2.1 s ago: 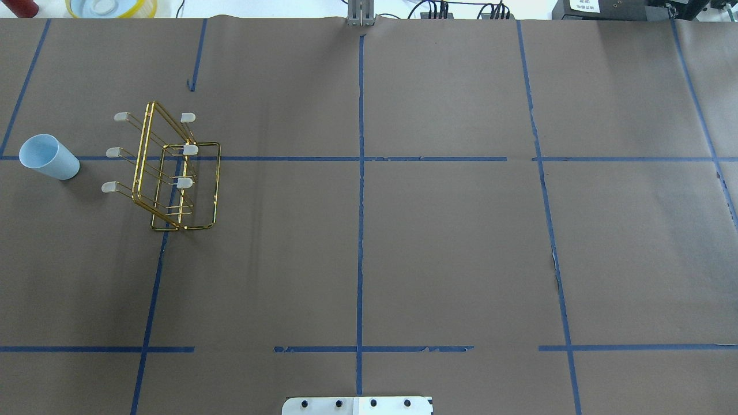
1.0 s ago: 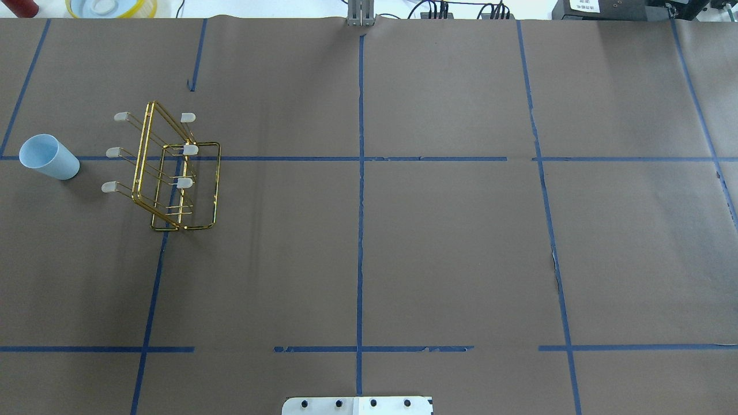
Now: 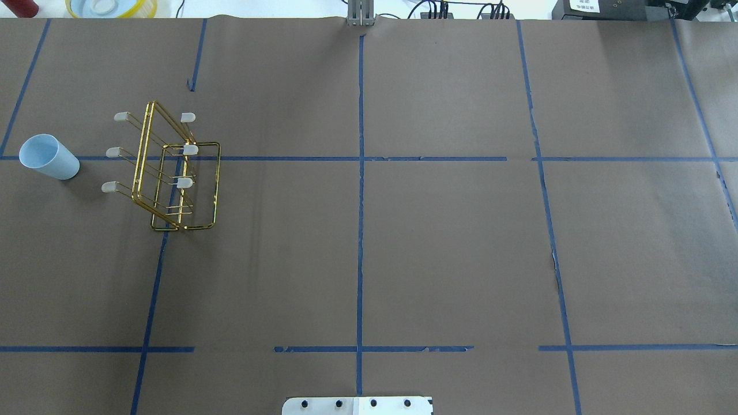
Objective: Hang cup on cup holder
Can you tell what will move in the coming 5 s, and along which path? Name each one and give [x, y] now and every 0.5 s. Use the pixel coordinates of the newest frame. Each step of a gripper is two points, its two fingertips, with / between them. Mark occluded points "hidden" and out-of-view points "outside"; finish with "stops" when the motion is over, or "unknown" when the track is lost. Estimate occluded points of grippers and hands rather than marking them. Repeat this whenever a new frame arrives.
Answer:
robot's left gripper: outside outside outside outside/[1, 174] outside/[14, 173] outside/[29, 169] [4, 178]/[51, 169] [19, 171]/[64, 161] [28, 166]/[73, 157] stops

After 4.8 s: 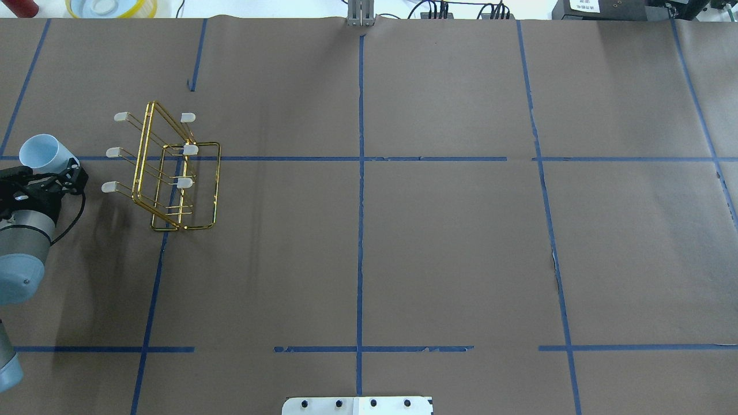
light blue cup: [48, 157] [38, 157] [38, 155] [34, 150] [26, 131] [14, 105] [4, 100] hidden hidden hidden hidden
robot's left gripper: [30, 168]/[74, 159] [18, 165]/[63, 154] [26, 159]/[70, 149] [26, 160]/[67, 150] [23, 140]/[54, 130] [8, 96]/[37, 85] outside/[2, 78] outside outside outside outside

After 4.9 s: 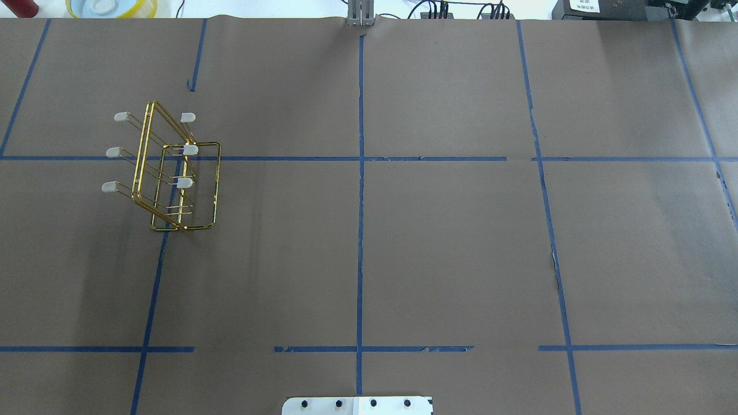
light blue cup: hidden hidden [15, 147] [46, 159] [70, 166] [80, 170] [85, 171] [90, 172] [94, 172] [104, 179] [116, 189]
robot's left gripper: outside [2, 126]/outside [39, 141]/outside [70, 149]/[28, 137] [96, 154]/[56, 145] [105, 157]/[66, 149] [107, 159]/[68, 150] [113, 160]/[75, 152] [117, 159]/[78, 151] [120, 160]/[81, 152] [126, 165]/[74, 153]

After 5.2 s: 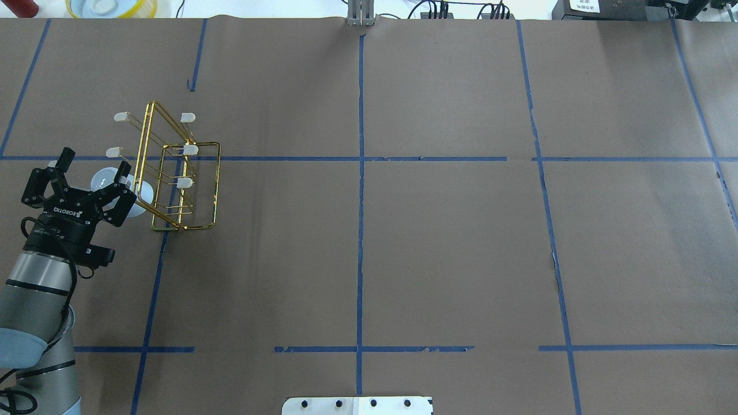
robot's left gripper: [126, 160]/[73, 147] [112, 136]/[54, 116] [76, 121]/[12, 84] [41, 125]/outside outside outside outside outside outside outside outside

